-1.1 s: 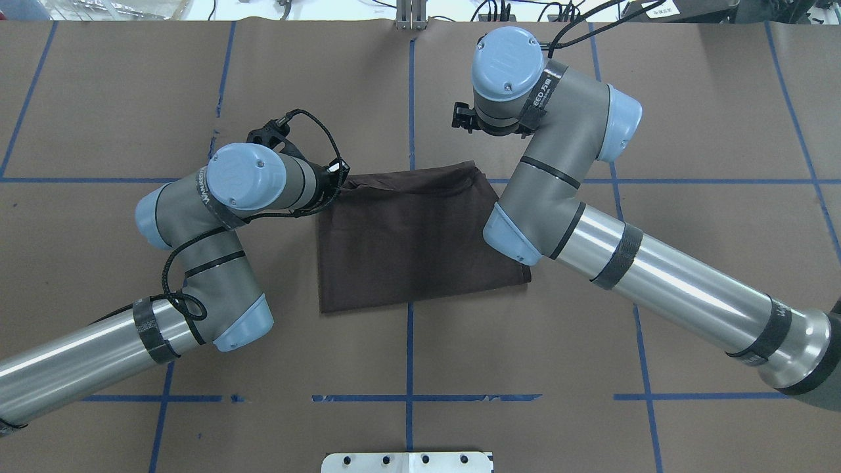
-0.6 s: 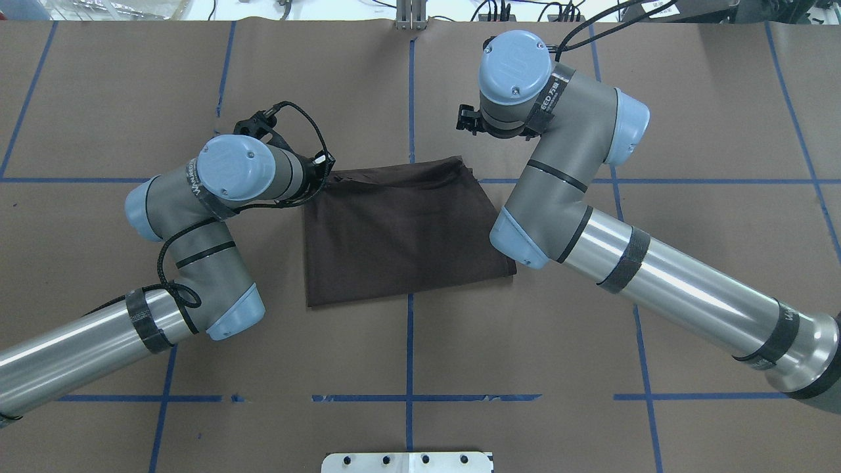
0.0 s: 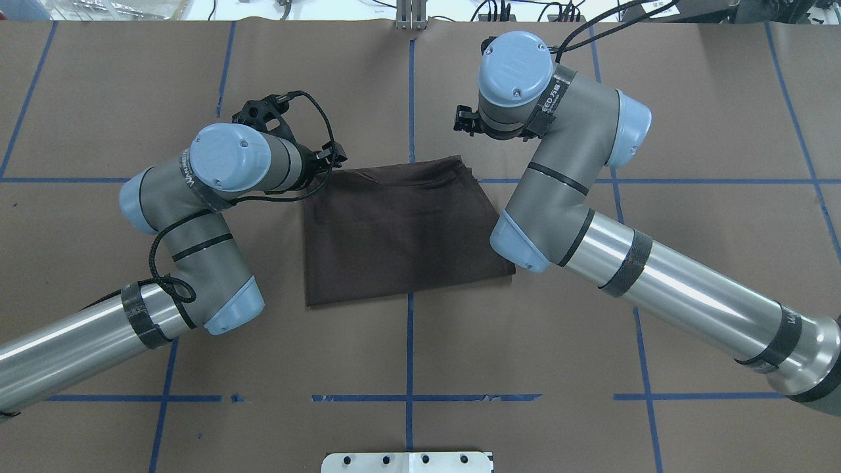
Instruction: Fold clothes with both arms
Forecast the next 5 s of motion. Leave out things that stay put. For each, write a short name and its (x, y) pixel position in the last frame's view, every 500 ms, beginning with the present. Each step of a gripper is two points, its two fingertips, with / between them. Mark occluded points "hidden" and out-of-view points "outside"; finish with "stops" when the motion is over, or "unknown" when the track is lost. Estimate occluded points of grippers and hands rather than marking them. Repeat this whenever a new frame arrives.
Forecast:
robot's left gripper: (308, 178)/(336, 163) (323, 205)/(365, 191) (318, 198)/(362, 188) (289, 171)/(333, 163) (279, 149)/(324, 142) (239, 130)/(290, 129) (97, 86)/(154, 101) outside outside outside outside
robot's right gripper: (474, 131)/(523, 136) (473, 133)/(521, 138) (474, 136)/(522, 140) (473, 138)/(522, 142) (472, 139)/(521, 143) (538, 123)/(590, 120) (713, 110)/(768, 95) outside outside outside outside

